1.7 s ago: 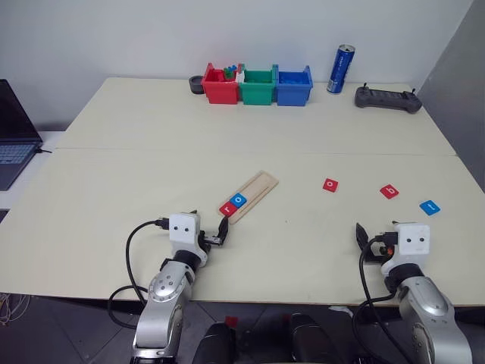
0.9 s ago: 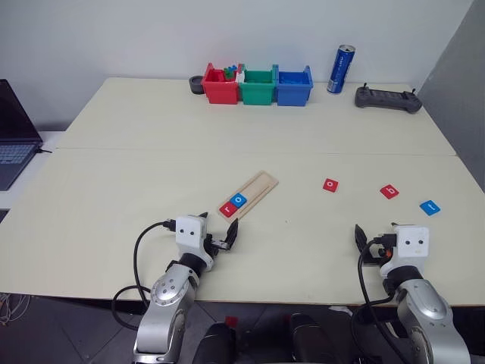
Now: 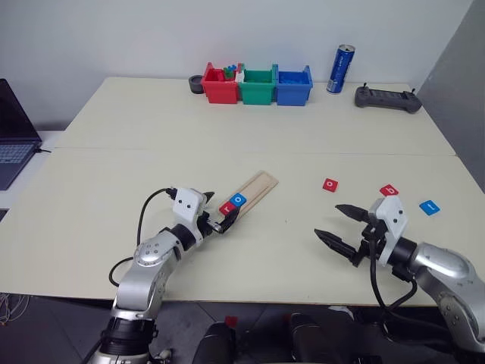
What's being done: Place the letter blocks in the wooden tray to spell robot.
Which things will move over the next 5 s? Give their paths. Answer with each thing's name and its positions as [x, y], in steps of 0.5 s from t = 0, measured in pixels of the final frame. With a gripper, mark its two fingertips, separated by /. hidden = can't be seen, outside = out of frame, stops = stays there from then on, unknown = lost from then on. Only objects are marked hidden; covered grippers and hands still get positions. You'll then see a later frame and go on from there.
wooden tray: [248, 197] [248, 197] [248, 197] [251, 196] [266, 213] [284, 227] [296, 234] stops
red letter r block: [228, 209] [228, 209] [229, 209] [231, 209] [241, 217] [254, 224] [267, 228] stops
blue letter o block: [238, 200] [238, 200] [239, 200] [242, 199] [255, 213] [270, 224] [282, 230] stops
left gripper: [214, 192]/[240, 207] [218, 196]/[242, 212] [222, 199]/[244, 215] [226, 200]/[246, 215] [240, 207]/[251, 230] [258, 213]/[261, 241] [272, 217]/[271, 245] [272, 217]/[271, 245] [270, 215]/[269, 244] [273, 208]/[274, 239] [286, 196]/[295, 229]
right gripper: [314, 229]/[335, 206] [310, 229]/[331, 206] [308, 230]/[327, 205] [307, 229]/[326, 205] [316, 235]/[329, 205] [321, 237]/[330, 203] [318, 236]/[328, 202] [318, 240]/[328, 204] [320, 240]/[329, 204] [331, 228]/[345, 200] [358, 200]/[385, 191]

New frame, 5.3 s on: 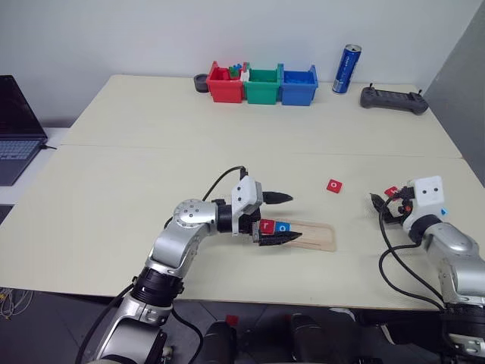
red letter b block: [393, 193] [389, 192] [387, 191] [378, 202] [365, 225] [360, 235] [359, 239] [360, 239] [360, 239] [348, 230] [304, 221]
left gripper: [293, 199]/[302, 234] [294, 201]/[301, 238] [292, 201]/[299, 238] [288, 200]/[296, 237] [286, 201]/[293, 238] [285, 203]/[292, 239] [285, 204]/[292, 242] [288, 206]/[293, 244] [286, 208]/[291, 246] [281, 209]/[285, 247] [254, 207]/[256, 246]
right gripper: [370, 193]/[402, 188] [374, 191]/[402, 184] [373, 193]/[397, 184] [372, 207]/[386, 201] [357, 227]/[376, 224] [348, 230]/[375, 229] [356, 216]/[382, 207] [359, 250]/[366, 222] [354, 254]/[356, 227] [344, 240]/[346, 223] [299, 230]/[303, 214]

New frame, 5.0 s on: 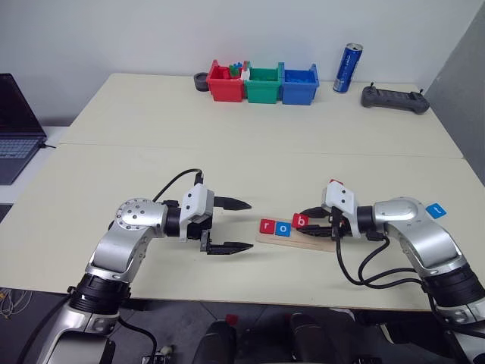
red letter b block: [300, 221] [301, 228] [298, 229] [297, 229] stops
blue letter t block: [436, 211] [432, 208] [430, 208] [430, 208] [430, 208] [430, 208] [430, 208] [430, 208] hidden hidden [427, 206]
right gripper: [296, 229]/[299, 213] [297, 237]/[300, 221] [294, 236]/[298, 219] [296, 233]/[301, 214] [297, 231]/[303, 211] [288, 240]/[290, 237] [292, 237]/[293, 234] [302, 220]/[309, 212] [317, 192]/[341, 176] [313, 187]/[343, 178] [311, 187]/[343, 184]

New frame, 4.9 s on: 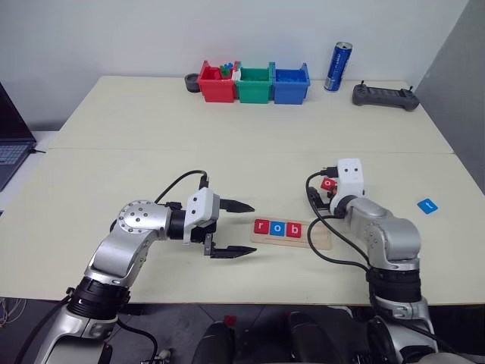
red letter o block: [328, 184] [330, 184] [331, 184] [344, 215] [353, 234] [353, 235] [354, 235] [355, 235] [355, 236] [326, 226] [312, 228]
right gripper: [309, 187]/[343, 184] [316, 186]/[342, 185] [322, 187]/[339, 186] [336, 217]/[354, 217] [345, 235]/[362, 233] [347, 232]/[360, 217] [349, 229]/[357, 200] [351, 242]/[353, 210] [351, 247]/[351, 225] [321, 235]/[323, 218] [307, 236]/[309, 219]

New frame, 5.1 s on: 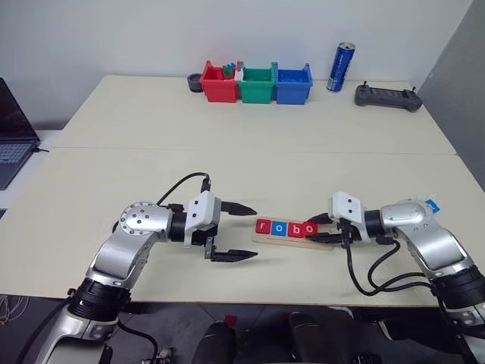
left gripper: [258, 213]/[258, 254] [257, 211]/[258, 251] [257, 210]/[259, 250] [258, 208]/[259, 248] [258, 206]/[259, 246] [258, 206]/[259, 246] [258, 208]/[259, 247] [258, 208]/[259, 247] [258, 208]/[259, 247] [261, 208]/[263, 247] [266, 211]/[267, 250]
right gripper: [305, 237]/[308, 220] [308, 242]/[310, 216] [319, 231]/[322, 211] [314, 238]/[316, 234] [311, 241]/[313, 238] [318, 233]/[320, 229] [320, 231]/[321, 228] [314, 231]/[314, 228] [327, 211]/[329, 208] [385, 202]/[413, 198] [414, 202]/[446, 204]

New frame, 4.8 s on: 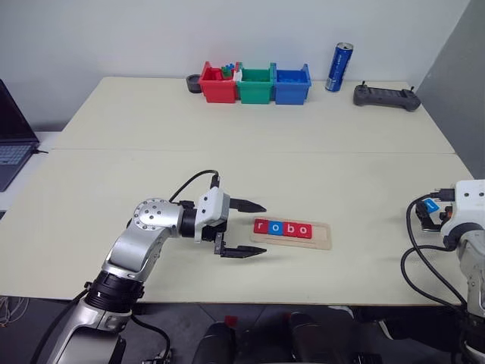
right gripper: [417, 202]/[449, 202] [410, 202]/[443, 208] [415, 205]/[438, 209] [413, 208]/[432, 210] [412, 201]/[434, 205] [411, 195]/[436, 201] [408, 189]/[436, 200] [408, 189]/[434, 201] [402, 193]/[425, 205] [390, 199]/[410, 210] [358, 213]/[377, 226]

